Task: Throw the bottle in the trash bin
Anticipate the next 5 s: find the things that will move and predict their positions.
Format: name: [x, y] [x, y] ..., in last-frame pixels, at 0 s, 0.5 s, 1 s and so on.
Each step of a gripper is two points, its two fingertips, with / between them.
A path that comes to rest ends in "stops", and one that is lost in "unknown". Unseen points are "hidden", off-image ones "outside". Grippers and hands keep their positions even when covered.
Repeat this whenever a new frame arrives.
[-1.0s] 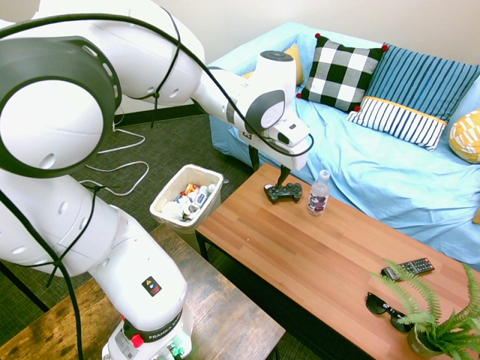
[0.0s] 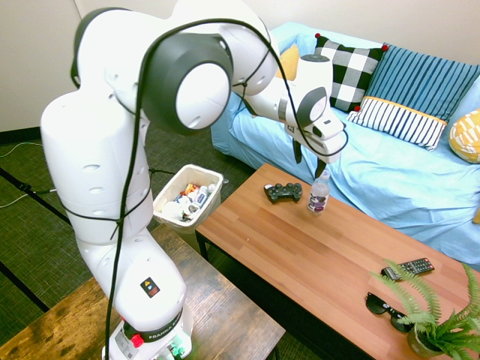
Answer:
clear plastic bottle with purple label: [319, 194] [319, 194] [319, 194] [319, 194] [317, 183] [298, 153] [263, 124] [210, 133] [192, 155] [192, 159] [186, 157]
robot gripper: [299, 163]/[317, 178] [308, 170]/[324, 186] [314, 172]/[329, 187] [318, 175]/[329, 185] [317, 165]/[325, 173] [294, 135]/[301, 142] [253, 106]/[261, 111] [195, 115]/[205, 120] [179, 139]/[188, 142] [182, 144]/[192, 147] [181, 145]/[192, 147]

